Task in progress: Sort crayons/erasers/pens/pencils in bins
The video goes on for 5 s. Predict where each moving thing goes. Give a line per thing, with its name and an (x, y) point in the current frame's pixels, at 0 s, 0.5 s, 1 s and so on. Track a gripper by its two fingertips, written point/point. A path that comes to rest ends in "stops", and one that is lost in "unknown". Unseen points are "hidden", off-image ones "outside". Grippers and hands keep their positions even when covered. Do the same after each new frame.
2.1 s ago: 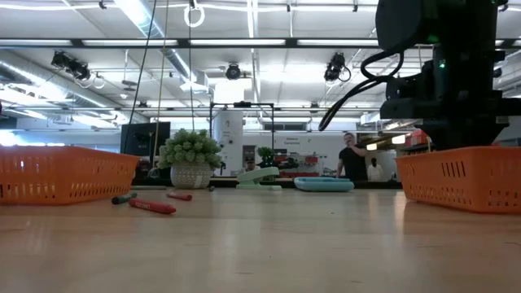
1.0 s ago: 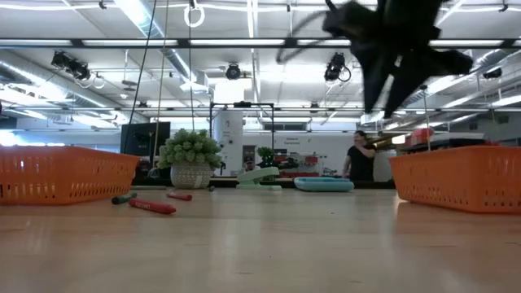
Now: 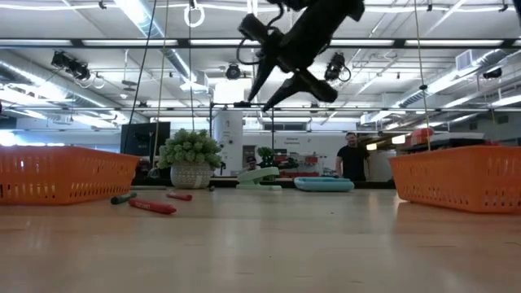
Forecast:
red crayon: (152, 206) (152, 206) (152, 206) (152, 206) (152, 206) (152, 206) (168, 205) (206, 204) (251, 203) (290, 200) (307, 201)
robot's right gripper: (249, 100)/(261, 110) (190, 109)/(205, 118) (155, 135)/(177, 145) (129, 136)/(153, 142) (137, 196)/(165, 194) (142, 192)/(169, 193) (171, 213)/(180, 213) (184, 216)/(191, 216) (288, 214)/(291, 212) (308, 172)/(314, 170) (269, 185)/(282, 184)

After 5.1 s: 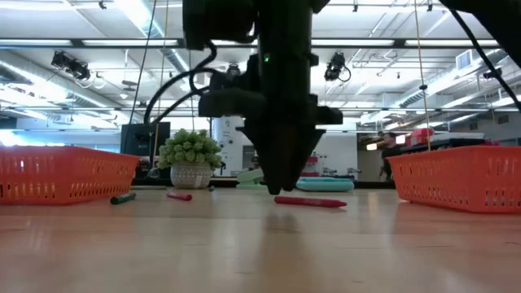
red crayon: (310, 202) (339, 202) (366, 201) (387, 200) (402, 200) stops
orange plastic basket: (463, 179) (463, 179) (463, 179) (463, 179) (463, 179) (478, 179) (495, 179) (501, 179) stops
robot's right gripper: (275, 192)/(288, 189) (286, 211)/(296, 207) (327, 202)/(340, 195) (344, 208)/(361, 194) (350, 209)/(370, 194) (376, 196)/(397, 181) (415, 176)/(434, 163) (390, 180)/(416, 175) (366, 192)/(389, 187) (381, 204)/(399, 199) (384, 206)/(401, 202)

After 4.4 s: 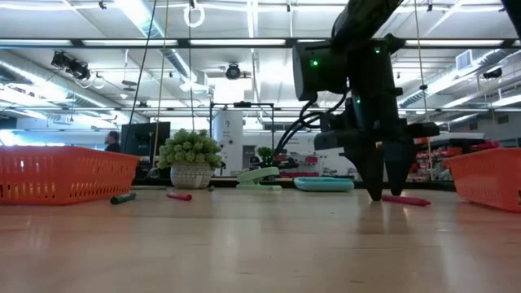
red crayon: (405, 200) (405, 200) (405, 200) (402, 201) (375, 202) (317, 205) (269, 206) (243, 207) (239, 207) stops
robot's left gripper: outside outside outside outside outside outside outside outside outside outside (212, 103)/(191, 105)
robot's right gripper: (379, 203)/(398, 199) (385, 206)/(402, 202) (383, 206)/(399, 202) (386, 207)/(393, 205) (363, 189)/(370, 189) (313, 157)/(323, 162) (252, 184)/(277, 198) (261, 221)/(285, 231) (269, 123)/(285, 134) (349, 14)/(362, 29) (384, 18)/(397, 31)

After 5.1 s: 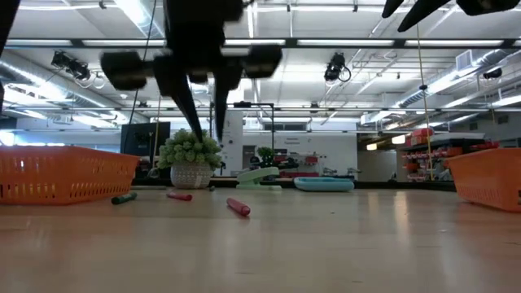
red crayon: (238, 207) (238, 207) (238, 207) (238, 207) (235, 208) (246, 210) (257, 213) (230, 229) hidden hidden hidden
robot's left gripper: (218, 135)/(201, 137) (241, 159)/(224, 162) (232, 187)/(214, 190) (242, 198)/(227, 201) (236, 209)/(225, 211) (230, 209)/(223, 210) (247, 122)/(245, 122) (270, 31)/(269, 30) outside outside outside
robot's right gripper: (386, 19)/(400, 32) (382, 24)/(397, 37) (379, 26)/(394, 38) (380, 26)/(395, 38) (380, 26)/(396, 38) (380, 26)/(395, 38) (415, 3)/(431, 18) outside outside outside/(459, 8) outside/(478, 1)

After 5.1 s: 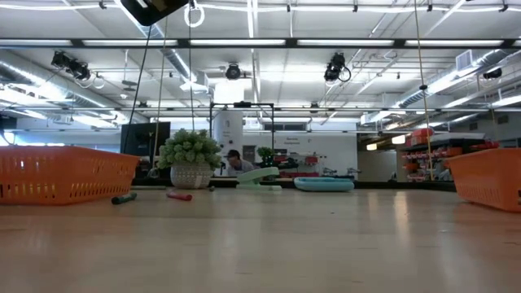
robot's right gripper: outside/(473, 1) outside outside outside/(424, 11) outside/(414, 14) outside/(421, 12) outside/(417, 8) outside/(419, 5) outside/(420, 12) (411, 19)/(424, 38) (413, 16)/(425, 35)

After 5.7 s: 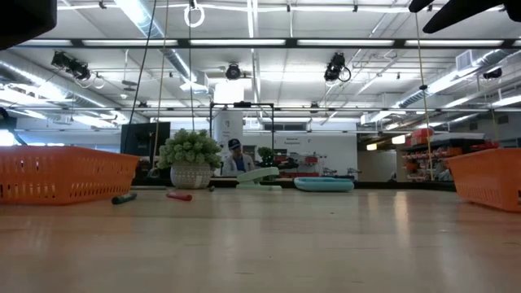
red crayon: hidden hidden (54, 196) (176, 57) hidden hidden hidden hidden hidden hidden hidden
robot's left gripper: outside outside (16, 190)/outside (185, 64)/(178, 58) outside outside outside outside outside outside outside
robot's right gripper: (413, 16)/(426, 35) (412, 10)/(425, 30) outside/(459, 22) outside outside outside outside outside outside outside outside

